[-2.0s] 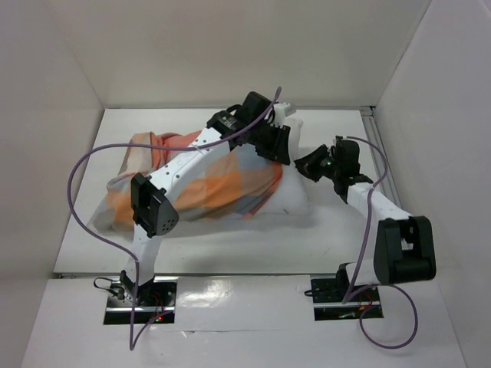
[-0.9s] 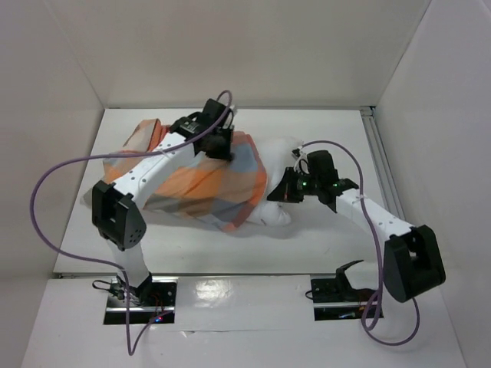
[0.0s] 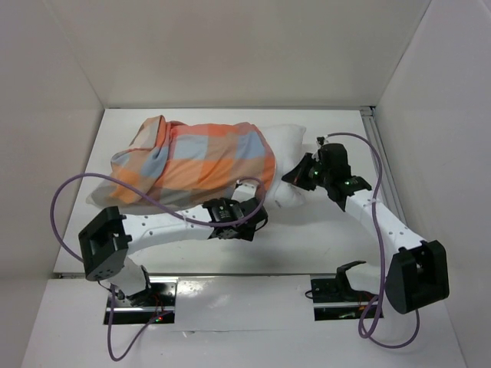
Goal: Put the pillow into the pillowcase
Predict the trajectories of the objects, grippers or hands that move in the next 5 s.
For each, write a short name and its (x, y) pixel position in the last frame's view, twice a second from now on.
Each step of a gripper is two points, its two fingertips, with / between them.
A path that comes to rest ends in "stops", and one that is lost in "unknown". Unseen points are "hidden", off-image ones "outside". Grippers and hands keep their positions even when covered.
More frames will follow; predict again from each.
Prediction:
white pillow: (222, 165) (222, 164) (223, 167) (223, 186) (226, 175) (234, 174) (239, 168) (234, 163) (234, 163) (230, 164) (223, 164)
orange and blue checked pillowcase: (190, 165) (189, 164) (196, 168) (200, 193) (189, 170) (208, 160) (210, 155) (209, 151) (209, 151) (211, 156) (208, 160)
robot's left gripper: (227, 225)/(247, 230) (234, 218)/(249, 218) (259, 212)/(259, 212) (285, 210)/(285, 210) (284, 147)/(284, 147) (277, 137)/(291, 138) (255, 121)/(265, 123) (246, 162)/(264, 169) (248, 170)/(257, 174) (288, 185)/(288, 185) (299, 182)/(303, 183)
robot's right gripper: (284, 178)/(284, 178) (285, 176)/(285, 176) (286, 173)/(286, 173) (285, 172)/(285, 172) (299, 169)/(299, 169) (301, 174)/(308, 179) (335, 141)/(352, 158) (313, 180)/(330, 193) (300, 194)/(315, 206) (292, 186)/(292, 186) (287, 176)/(287, 176)

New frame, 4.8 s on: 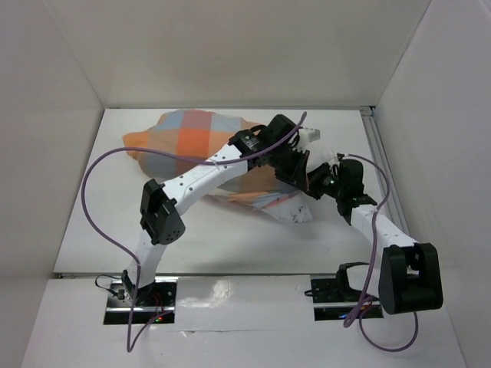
white pillow: (227, 165) (216, 163) (212, 161) (212, 161) (211, 167) (209, 186) (218, 189) (236, 170) (237, 159) (234, 151) (232, 147)
orange and blue checked pillowcase: (213, 159) (201, 161) (199, 159) (199, 159) (201, 166) (199, 187) (209, 189) (227, 167) (228, 156) (227, 147) (226, 143)
robot's left gripper: (307, 190)/(307, 190) (275, 189)/(275, 189) (239, 218)/(259, 226) (247, 212)/(247, 212) (270, 222)/(270, 222) (278, 225)/(281, 227) (233, 226)/(235, 226) (210, 192)/(217, 191) (223, 208)/(245, 213) (249, 237)/(272, 242) (263, 218)/(287, 217)
robot's right gripper: (290, 180)/(290, 180) (285, 175)/(285, 175) (285, 170)/(285, 170) (285, 169)/(285, 169) (285, 168)/(285, 168) (290, 166)/(290, 166) (296, 168)/(296, 168) (305, 182)/(305, 182) (299, 185)/(299, 185) (298, 168)/(298, 168) (298, 164)/(298, 164)

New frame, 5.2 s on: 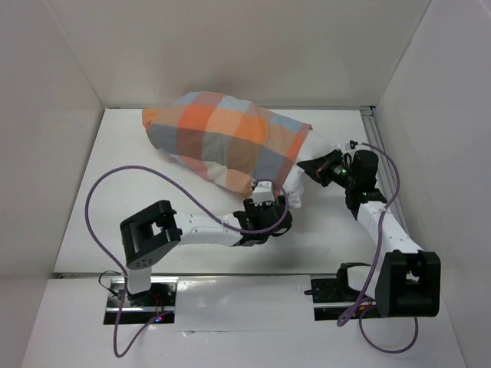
white pillow: (232, 146) (230, 145) (220, 145) (196, 175) (179, 202) (208, 191) (244, 137) (242, 96) (219, 102) (179, 96) (175, 102)
orange and blue checked pillowcase: (226, 143) (224, 140) (213, 137) (186, 173) (167, 207) (195, 197) (224, 149) (225, 113) (192, 115) (166, 120) (162, 126)
robot's left gripper: (262, 214)/(284, 213) (262, 200)/(262, 200) (235, 200)/(235, 200) (247, 206)/(247, 206) (254, 193)/(254, 193) (282, 158)/(282, 158) (283, 97)/(283, 97) (231, 53)/(231, 53) (210, 55)/(210, 55) (190, 43)/(190, 43) (189, 41)/(189, 41)
robot's right gripper: (298, 163)/(298, 163) (298, 164)/(298, 164) (287, 169)/(287, 169) (255, 175)/(255, 175) (245, 163)/(245, 163) (280, 142)/(280, 142) (304, 80)/(304, 80) (269, 37)/(269, 37) (248, 61)/(248, 61) (295, 58)/(313, 68) (261, 88)/(272, 100)

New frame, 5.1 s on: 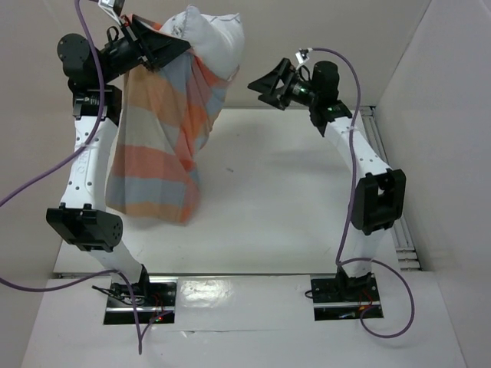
white pillow: (176, 103) (176, 105) (176, 105) (206, 92) (237, 101) (245, 108) (238, 97) (235, 115) (203, 124) (152, 123) (148, 137)
orange and blue checked pillowcase: (163, 127) (163, 128) (163, 129) (204, 116) (239, 117) (245, 115) (238, 101) (235, 116) (203, 124) (152, 123) (148, 137)
robot's left gripper: (189, 43)/(189, 43) (190, 46)/(190, 46) (191, 47)/(191, 47) (175, 41)/(175, 41) (172, 25)/(172, 25) (185, 18)/(185, 18) (164, 2)/(164, 2) (168, 13)/(168, 13) (158, 5)/(158, 5) outside (193, 19)/(193, 19)
robot's right gripper: (249, 85)/(259, 96) (235, 72)/(241, 81) (234, 79)/(234, 79) (262, 42)/(262, 42) outside outside outside outside outside outside (179, 127)/(201, 114)

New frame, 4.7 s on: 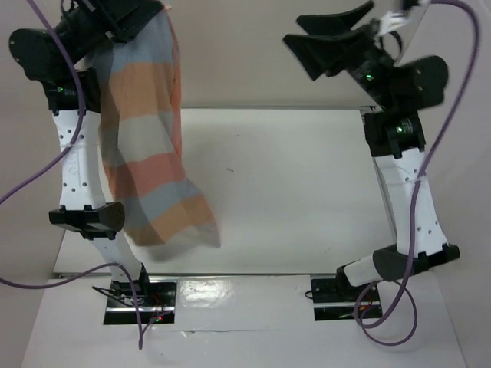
white pillow: (146, 128) (150, 142) (170, 141) (199, 157) (223, 173) (223, 171) (221, 170) (216, 150) (216, 146) stops
orange and blue checked pillowcase: (146, 128) (150, 142) (169, 141) (197, 157) (221, 173) (222, 171) (219, 169) (214, 149) (214, 145) stops
robot's left gripper: (162, 2)/(162, 2) (196, 19)/(196, 19) (217, 26)/(217, 26) (258, 84)/(257, 71) (242, 81)/(240, 70) (235, 159)/(244, 159) (196, 192)/(211, 189) (226, 179)/(242, 181) (234, 240)/(257, 248) (240, 221)/(259, 224) (246, 214)/(246, 214)
robot's right gripper: (280, 34)/(293, 18) (172, 136)/(196, 121) (196, 132)/(224, 121) (291, 107)/(320, 116) (286, 124)/(313, 131) (294, 188)/(315, 197) (274, 210)/(277, 211) (261, 179)/(270, 186) (306, 165)/(322, 176) (312, 203)/(313, 204) (298, 209)/(298, 209)

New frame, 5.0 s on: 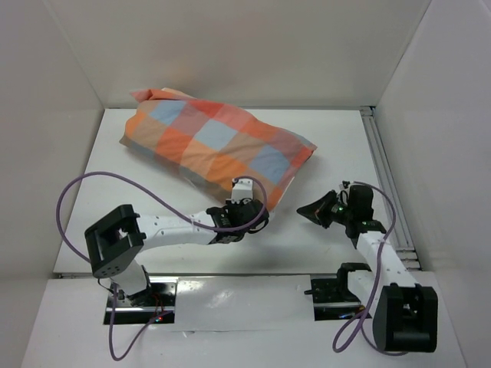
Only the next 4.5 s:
white pillow: (217, 146) (217, 147) (205, 152) (191, 162) (188, 168) (198, 164) (215, 163) (239, 169) (237, 166) (232, 157)
orange and blue checked pillowcase: (216, 145) (216, 146) (204, 151) (191, 161) (187, 168) (198, 164) (215, 163) (239, 169) (237, 166) (232, 157)
robot's left gripper: (246, 214)/(246, 214) (249, 219)/(249, 219) (275, 208)/(275, 208) (282, 216)/(294, 226) (266, 169)/(290, 180) (180, 156)/(204, 154) (169, 163)/(192, 157) (161, 179)/(182, 171) (169, 166)/(188, 159) (161, 140)/(186, 133)
robot's right gripper: (298, 209)/(298, 209) (273, 204)/(273, 204) (251, 182)/(251, 182) (257, 186)/(257, 193) (297, 168)/(310, 182) (269, 179)/(272, 181) (323, 160)/(323, 160) (325, 143)/(340, 151) (288, 161)/(295, 163) (290, 133)/(315, 141)

